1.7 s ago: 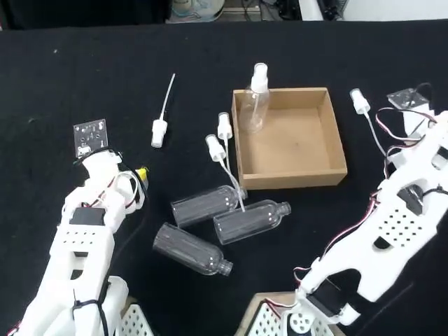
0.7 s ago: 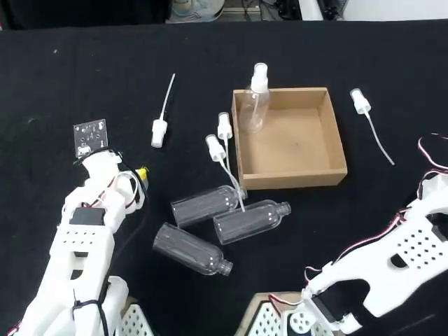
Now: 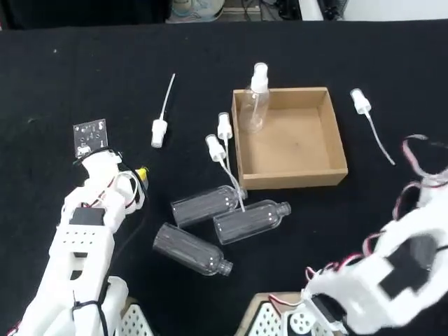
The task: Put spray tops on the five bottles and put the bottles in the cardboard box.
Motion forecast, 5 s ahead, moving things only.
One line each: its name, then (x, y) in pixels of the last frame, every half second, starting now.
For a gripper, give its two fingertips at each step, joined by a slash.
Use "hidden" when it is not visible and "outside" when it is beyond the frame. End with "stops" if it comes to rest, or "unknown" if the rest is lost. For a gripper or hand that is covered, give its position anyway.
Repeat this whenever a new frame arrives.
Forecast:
white spray top with tube: (370, 122) (370, 122) (370, 122) (370, 122) (370, 122) (370, 122) (370, 122) (370, 122) (370, 122) (370, 122) (393, 116)
clear plastic bottle: (424, 234) (403, 234) (381, 233) (367, 235) (358, 237) stops
right gripper: (414, 213)/(442, 225) (392, 210)/(422, 222) (370, 207)/(401, 218) (363, 192)/(396, 202) (361, 170)/(395, 178) (364, 134)/(391, 137) (362, 124)/(387, 126) (365, 118)/(387, 121) (371, 111)/(393, 115) (356, 108)/(374, 105) (381, 108)/(397, 107)

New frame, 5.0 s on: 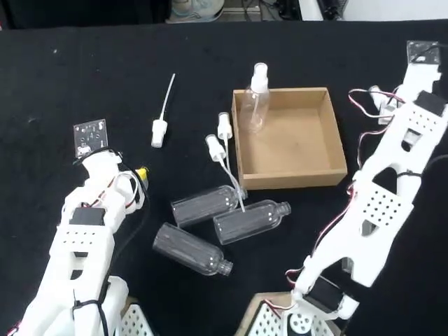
white spray top with tube: (393, 116) (394, 116) (392, 117) (390, 118) hidden hidden hidden hidden (345, 199) (293, 204) hidden
left gripper: (127, 167)/(143, 171) (127, 167)/(143, 171) (127, 167)/(143, 171) (127, 167)/(143, 171) (127, 167)/(143, 171) (127, 167)/(143, 171) (127, 167)/(143, 171) (127, 167)/(143, 171) (111, 170)/(126, 171) (84, 176)/(96, 170) (76, 177)/(87, 170)
right gripper: (381, 108)/(397, 107) (377, 106)/(395, 106) (375, 106)/(391, 105) (381, 109)/(396, 109) (394, 115)/(408, 119) (402, 125)/(416, 130) (404, 137)/(420, 141) (389, 156)/(406, 159) (327, 182)/(345, 177) (254, 189)/(269, 179) (209, 183)/(222, 170)

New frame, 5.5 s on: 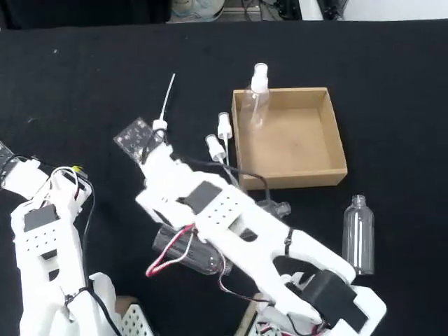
clear plastic bottle: (358, 237) (358, 237) (358, 237) (358, 237) (358, 237) hidden hidden hidden hidden (409, 201) (411, 186)
right gripper: (164, 176)/(174, 162) (205, 182)/(226, 167) (341, 198)/(370, 196) (354, 216)/(384, 223) (350, 224)/(382, 230) (344, 228)/(374, 232) (363, 210)/(392, 219) (376, 200)/(405, 209) (384, 194)/(413, 204) (395, 180)/(424, 191) (399, 166)/(427, 178)

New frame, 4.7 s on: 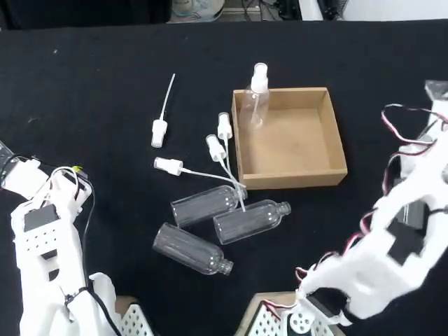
clear plastic bottle: (413, 198) (410, 177) (410, 162) (418, 167) stops
right gripper: (402, 171)/(430, 183) (396, 162)/(425, 174) (394, 155)/(422, 169) (402, 158)/(429, 176) (397, 159)/(428, 181) (382, 160)/(416, 177) (318, 184)/(355, 183) (227, 173)/(257, 159) (191, 158)/(216, 144) (190, 155)/(213, 142) (185, 160)/(205, 147)

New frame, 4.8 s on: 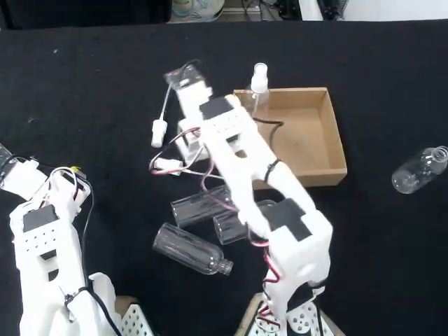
white spray top with tube: (193, 172) hidden hidden hidden (252, 118) hidden hidden hidden hidden hidden hidden
right gripper: (192, 155)/(215, 142) (174, 169)/(189, 155) (183, 158)/(197, 145) (210, 130)/(226, 119) (237, 102)/(255, 93) (401, 90)/(415, 99) outside outside outside outside outside

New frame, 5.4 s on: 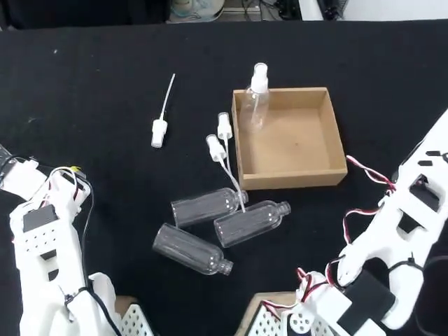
right gripper: outside outside outside outside outside (424, 126)/(447, 144) (422, 129)/(446, 147) (418, 134)/(444, 153) (414, 139)/(442, 159) (408, 144)/(437, 164) (403, 147)/(433, 167)

